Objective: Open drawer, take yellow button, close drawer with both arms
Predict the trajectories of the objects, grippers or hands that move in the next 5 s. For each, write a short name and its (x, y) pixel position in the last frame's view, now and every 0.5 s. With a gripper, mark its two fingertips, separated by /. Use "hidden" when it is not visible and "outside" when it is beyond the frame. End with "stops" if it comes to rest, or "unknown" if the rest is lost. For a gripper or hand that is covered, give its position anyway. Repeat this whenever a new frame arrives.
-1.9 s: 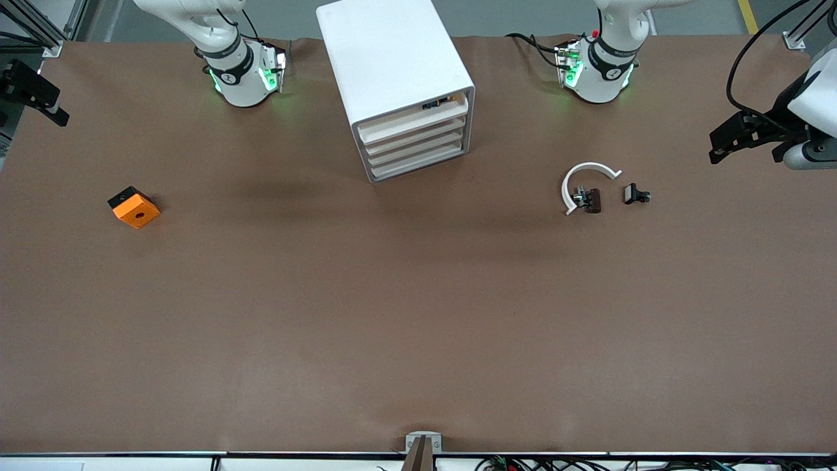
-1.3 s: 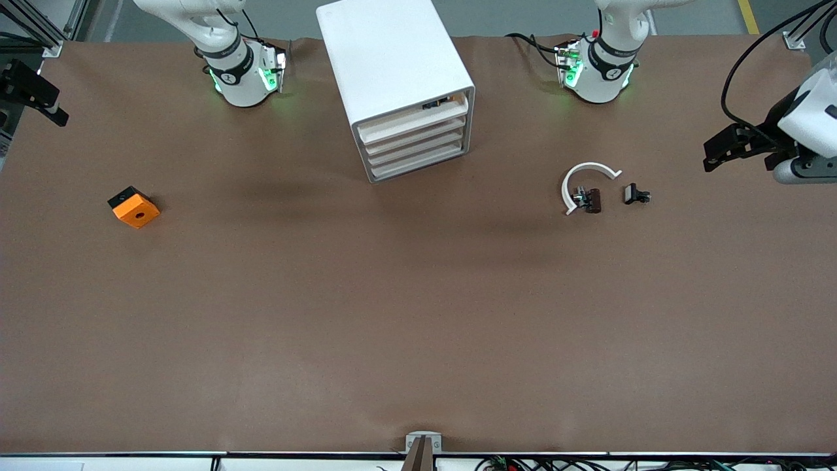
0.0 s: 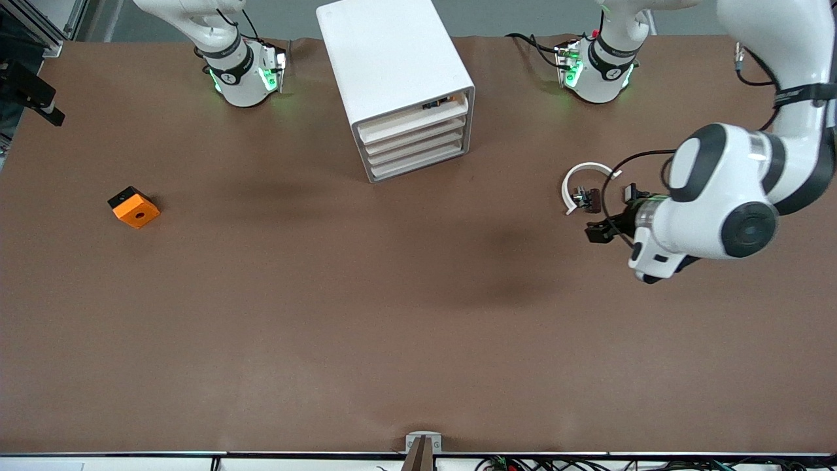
robot's left gripper: (589, 227)/(625, 206) (516, 227)/(538, 195) (473, 214)/(482, 178) (460, 196)/(456, 161) (442, 172)/(439, 139) (426, 162)/(424, 129) (417, 152)/(412, 125) (415, 141)/(410, 124) (412, 132)/(408, 117) (410, 126)/(409, 122) (415, 134)/(413, 130)
robot's right gripper: (2, 123)/(61, 123) (2, 122)/(61, 123) (2, 122)/(61, 123) (2, 122)/(61, 123) (2, 122)/(61, 123) (10, 132)/(66, 132) (27, 156)/(81, 157) (35, 166)/(88, 167) (54, 186)/(103, 187) stops

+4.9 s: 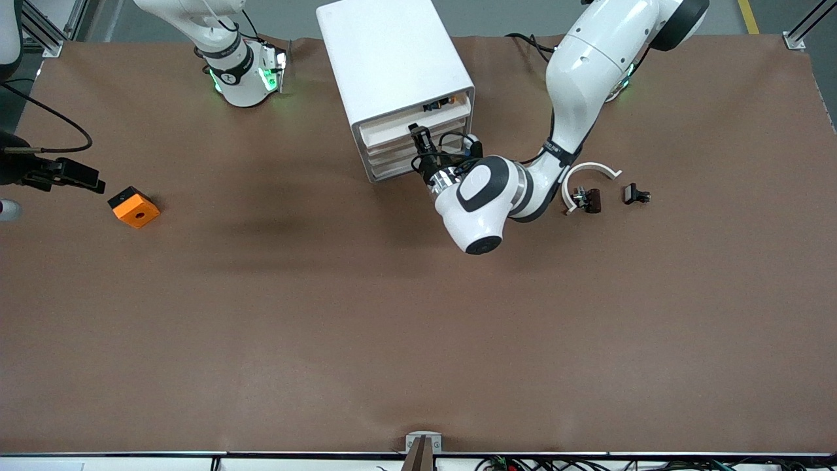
white drawer: (402, 81) (411, 108) (416, 122) (418, 129) stops
yellow button with black body: (439, 101) (449, 118) (453, 135) (455, 141) (456, 145) stops
robot's left gripper: (412, 130)/(411, 125) (420, 152)/(419, 148) (424, 170)/(423, 166) (436, 191)/(431, 174) (458, 226)/(450, 192) (513, 263)/(515, 221) (542, 269)/(560, 229) (578, 259)/(611, 228) (609, 244)/(652, 224) (616, 240)/(662, 225) (618, 237)/(666, 227)
robot's right gripper: (52, 187)/(101, 189) (75, 179)/(122, 189) (155, 164)/(194, 189) (241, 134)/(272, 168) (309, 123)/(333, 159) (364, 127)/(381, 165) (410, 132)/(424, 168) (438, 133)/(450, 168) (442, 132)/(455, 166) (444, 136)/(456, 162) (448, 143)/(455, 158)

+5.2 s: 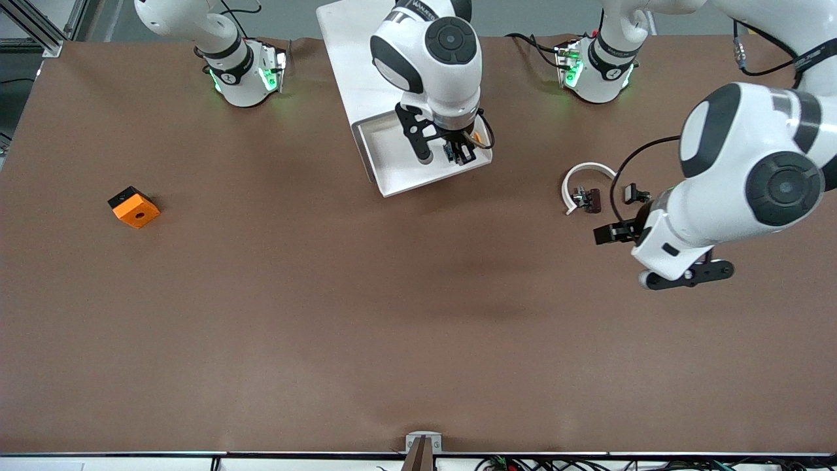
white drawer: (420, 133) (420, 133) (420, 133) (419, 132) (414, 117) (402, 81) stops
yellow button with black body: (462, 147) (432, 152) (335, 175) (244, 209) (181, 238) (158, 247) (147, 259) (149, 269) (154, 276) (160, 283) (165, 289)
robot's left gripper: (603, 238)/(650, 230) (549, 244)/(592, 240) (478, 228)/(518, 223) (439, 211)/(477, 202) (414, 180)/(449, 169) (400, 152)/(435, 141) (398, 144)/(431, 130) (397, 149)/(429, 133) (444, 215)/(476, 193) (520, 255)/(553, 233) (599, 266)/(637, 249)
robot's right gripper: (451, 145)/(458, 160) (414, 153)/(428, 166) (320, 181)/(339, 189) (230, 221)/(249, 225) (168, 254)/(187, 254) (147, 259)/(164, 259) (136, 266)/(153, 268) (140, 276)/(156, 277) (146, 284)/(161, 285) (152, 293)/(166, 295) (149, 296)/(174, 298)

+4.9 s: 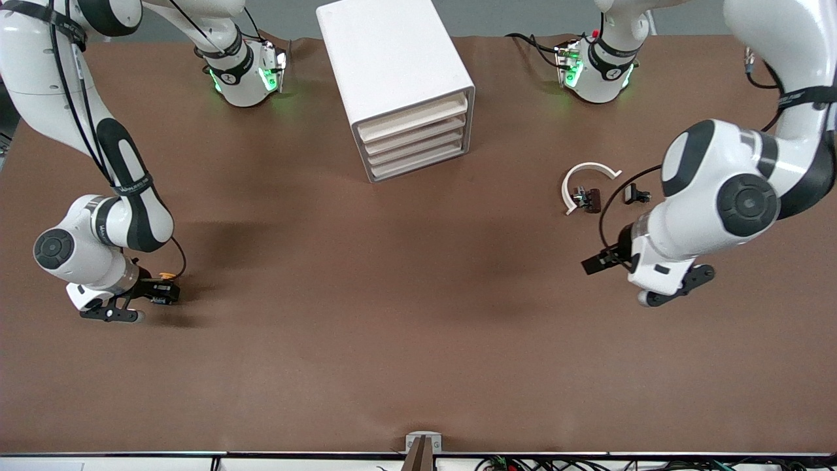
robot's left gripper: (590, 266)/(627, 248) (641, 251)/(687, 239) (682, 228)/(734, 221) (695, 197)/(753, 191) (701, 167)/(758, 162) (702, 163)/(759, 160) (701, 162)/(758, 161) (692, 157)/(748, 157) (692, 148)/(749, 147) (688, 145)/(745, 144) (691, 160)/(749, 160)
robot's right gripper: (151, 296)/(172, 298) (140, 298)/(174, 301) (118, 280)/(156, 282) (100, 244)/(143, 245) (65, 201)/(114, 201) (66, 203)/(114, 203) (41, 195)/(93, 196) (20, 184)/(75, 185) (10, 159)/(67, 160) (17, 137)/(74, 136) (14, 124)/(70, 124)

